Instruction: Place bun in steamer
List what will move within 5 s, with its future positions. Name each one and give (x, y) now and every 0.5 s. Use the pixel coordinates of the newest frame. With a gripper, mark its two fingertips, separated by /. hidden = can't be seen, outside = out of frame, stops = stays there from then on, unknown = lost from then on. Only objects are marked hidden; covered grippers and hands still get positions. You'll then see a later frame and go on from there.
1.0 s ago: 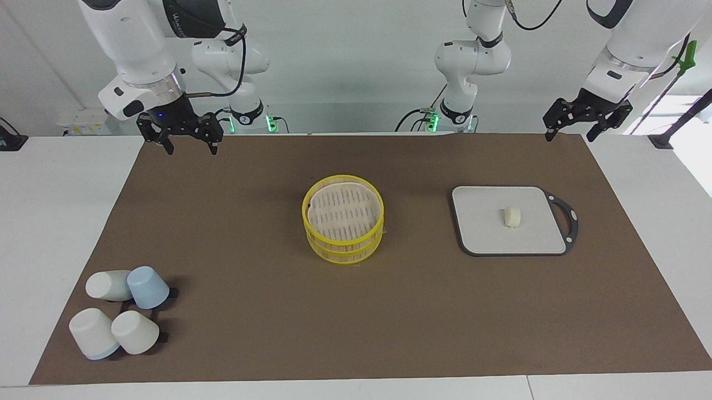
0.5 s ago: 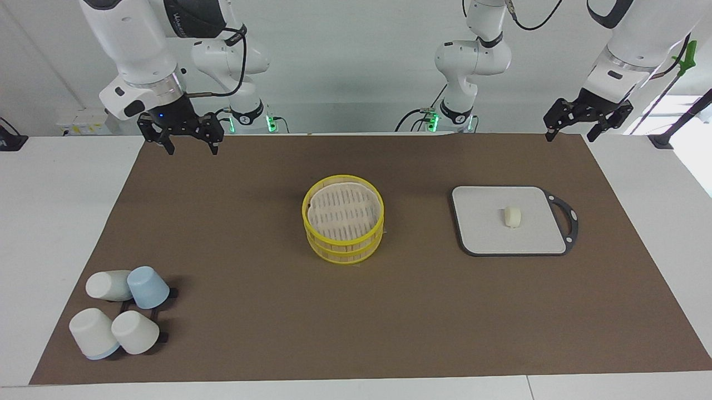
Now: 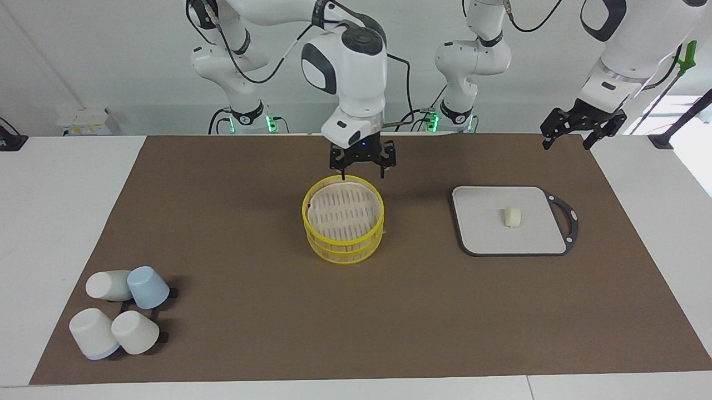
yellow-rimmed steamer lid: (344, 212) (344, 212) (343, 212) (257, 203) (172, 196) (154, 202) (159, 202) (157, 203) (207, 203) (311, 205) (339, 214)
small white bun: (512, 217) (512, 217) (512, 217) (515, 219) (512, 217) (462, 216) (362, 220) (354, 225) (353, 224) (353, 224) hidden
robot's left gripper: (548, 147)/(585, 147) (523, 189)/(555, 192) (509, 212)/(540, 216) (509, 219)/(527, 221) (508, 216)/(517, 218) (432, 221)/(442, 220) (350, 226)/(359, 225) (343, 230)/(365, 227) (419, 193)/(451, 186) (533, 156)/(567, 154) (541, 140)/(576, 140)
robot's right gripper: (346, 180)/(381, 179) (367, 198)/(398, 195) (374, 199)/(385, 199) (306, 196)/(310, 196) (200, 188)/(204, 188) (205, 187)/(209, 186) (202, 188)/(206, 187) (202, 188)/(206, 187) (243, 193)/(247, 192) (363, 194)/(366, 193) (377, 207)/(380, 206)

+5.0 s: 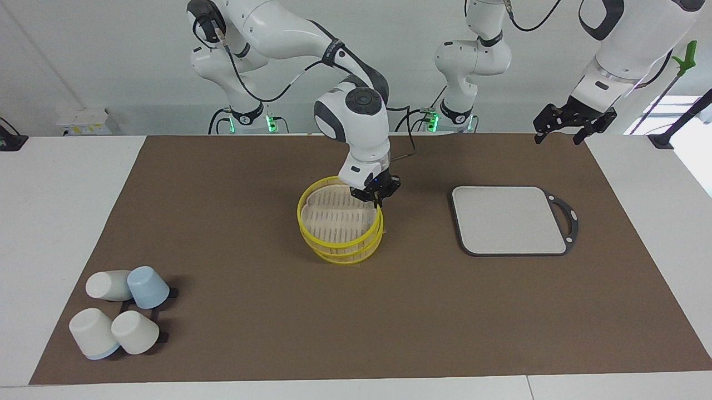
robot's right gripper: (376, 207)/(379, 206) (381, 206)/(384, 205) (378, 208)/(383, 206) (339, 201)/(371, 197) (239, 177)/(278, 178) (219, 184)/(258, 185) (224, 172)/(263, 173) (207, 164)/(246, 162) (206, 169)/(246, 166) (206, 169)/(246, 166) (198, 170)/(238, 168)

